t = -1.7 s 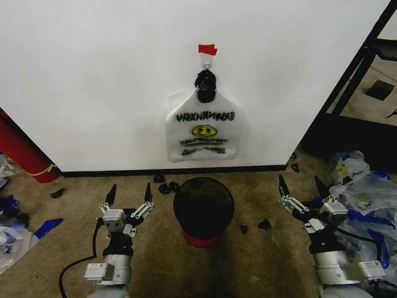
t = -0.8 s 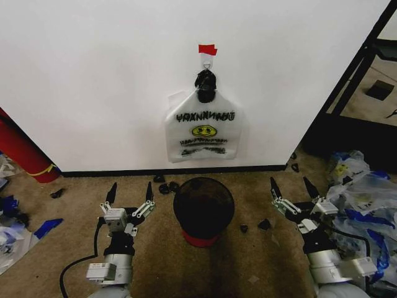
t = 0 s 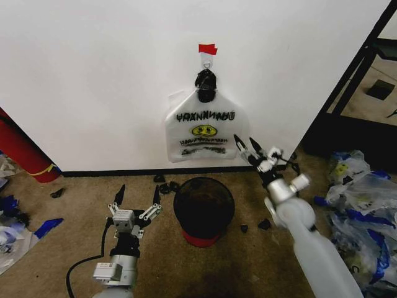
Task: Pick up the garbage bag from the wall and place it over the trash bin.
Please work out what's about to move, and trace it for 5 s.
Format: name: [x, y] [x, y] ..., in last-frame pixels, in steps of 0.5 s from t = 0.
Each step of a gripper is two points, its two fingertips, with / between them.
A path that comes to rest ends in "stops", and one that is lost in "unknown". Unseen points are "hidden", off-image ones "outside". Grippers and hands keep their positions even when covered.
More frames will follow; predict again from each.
translucent plastic bag with blue handles: [203, 126] [204, 126] [204, 126] [204, 125] [204, 125] [203, 125] [203, 125] [203, 125] [203, 126] [208, 128] [212, 131]
robot's right gripper: [250, 138]/[237, 136] [216, 116]/[207, 113] [206, 106]/[197, 102] [209, 97]/[201, 91] [206, 94]/[201, 91] [207, 92]/[207, 92] [209, 93]/[209, 93] [214, 104]/[213, 104] [216, 114]/[216, 114] [218, 133]/[218, 133] [226, 144]/[226, 144]

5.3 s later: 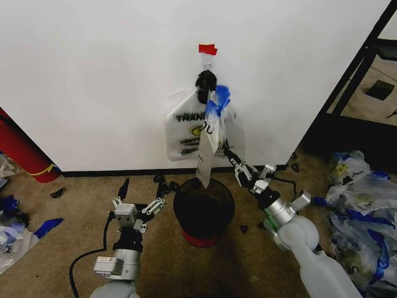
translucent plastic bag with blue handles: [214, 132] [223, 140] [228, 144] [234, 149] [237, 152] [233, 153] [231, 150] [225, 143] [221, 141] stops
robot's left gripper: [130, 180]/[161, 180] [130, 179]/[161, 179] [130, 178]/[161, 178] [131, 177]/[161, 178] [129, 178]/[160, 178] [129, 179]/[160, 179] [134, 179]/[165, 180] [158, 164]/[186, 169] [189, 141]/[215, 152] [204, 143]/[225, 151] [206, 143]/[214, 146]
robot's right gripper: [228, 151]/[227, 151] [233, 165]/[233, 165] [238, 177]/[238, 177] [244, 189]/[244, 189] [246, 199]/[246, 199] [248, 207]/[248, 208] [249, 213]/[249, 213] [241, 187]/[240, 187] [238, 186]/[238, 186] [242, 186]/[242, 186] [242, 185]/[242, 185]

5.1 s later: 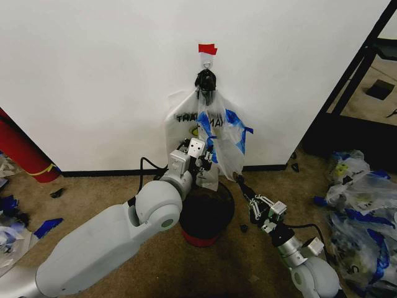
translucent plastic bag with blue handles: [221, 140] [216, 139] [209, 138] [212, 138] [212, 138] [212, 138] [212, 138] [212, 142] [213, 153] [214, 165] [213, 169]
robot's left gripper: [207, 144]/[212, 145] [205, 141]/[205, 141] [198, 142]/[198, 142] [205, 144]/[205, 144] [203, 144]/[203, 144] [203, 144]/[203, 144] [203, 144]/[203, 144] [196, 142]/[196, 142] [186, 152]/[186, 152] [182, 170]/[182, 170] [173, 162]/[174, 162]
robot's right gripper: [242, 185]/[242, 185] [246, 183]/[244, 184] [271, 168]/[260, 171] [263, 145]/[256, 145] [246, 142]/[242, 141] [237, 131]/[235, 130] [235, 131]/[235, 131] [241, 134]/[241, 134] [256, 138]/[256, 138] [258, 161]/[258, 161] [265, 141]/[265, 141]

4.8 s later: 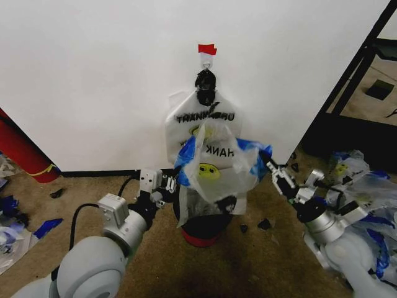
translucent plastic bag with blue handles: [215, 171] [212, 167] [212, 169] [211, 177] [209, 184] [207, 192] [207, 199] [206, 206] [205, 214] [204, 220] [203, 219]
robot's left gripper: [179, 168]/[179, 168] [175, 159]/[175, 159] [179, 168]/[179, 168] [172, 177]/[172, 177] [170, 190]/[170, 190] [168, 198]/[169, 198] [166, 208]/[166, 208] [163, 219]/[163, 219] [164, 227]/[164, 227] [163, 230]/[163, 230] [165, 228]/[166, 228]
robot's right gripper: [261, 156]/[261, 156] [259, 139]/[259, 139] [242, 147]/[242, 147] [231, 158]/[231, 158] [229, 189]/[229, 189] [243, 196]/[243, 196] [252, 203]/[252, 203] [251, 210]/[251, 210] [247, 215]/[247, 215] [245, 213]/[245, 213] [238, 209]/[238, 209]

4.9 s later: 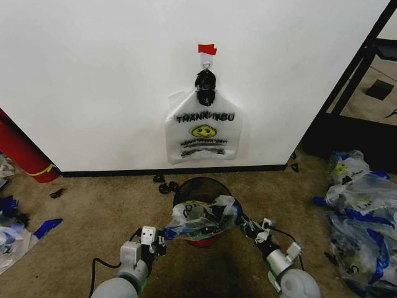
translucent plastic bag with blue handles: [203, 219] [203, 219] [203, 219] [202, 220] [203, 223] [203, 226] stops
robot's left gripper: [165, 228]/[165, 228] [166, 231]/[166, 231] [168, 229]/[168, 229] [167, 231]/[167, 231] [161, 239]/[171, 242] [152, 245]/[177, 251] [165, 241]/[193, 249] [163, 244]/[190, 256] [178, 251]/[203, 274] [181, 211]/[207, 227] [173, 181]/[196, 186]
robot's right gripper: [239, 210]/[239, 210] [237, 208]/[237, 208] [235, 202]/[235, 202] [231, 199]/[230, 199] [239, 204]/[234, 204] [253, 209]/[239, 211] [260, 207]/[244, 210] [263, 204]/[247, 207] [264, 203]/[248, 205] [274, 194]/[258, 200] [282, 187]/[263, 196]

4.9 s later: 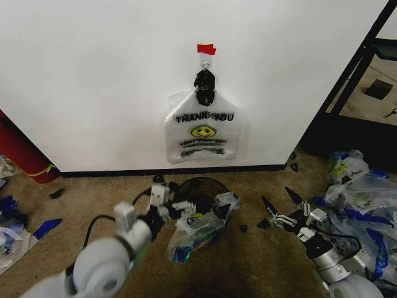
translucent plastic bag with blue handles: [201, 227] [201, 227] [201, 227] [202, 227] [203, 223] [203, 217] [204, 218] [207, 221] stops
black mesh trash bin with red base: [202, 211] [202, 211] [202, 211] [203, 211] [197, 210] [190, 208] [189, 208] [193, 210] stops
robot's left gripper: [175, 186]/[199, 193] [174, 181]/[194, 185] [180, 185]/[190, 188] [183, 189]/[184, 189] [175, 191]/[175, 191] [166, 201]/[167, 200] [164, 204]/[165, 203] [167, 204]/[170, 202] [155, 194]/[171, 189] [182, 185]/[208, 186] [202, 192]/[227, 196]
robot's right gripper: [284, 188]/[265, 197] [288, 181]/[269, 192] [289, 176]/[270, 185] [287, 174]/[268, 184] [288, 176]/[269, 185] [291, 176]/[272, 183] [289, 179]/[270, 186] [288, 180]/[269, 187] [289, 180]/[270, 187] [302, 178]/[281, 181] [303, 179]/[282, 181]

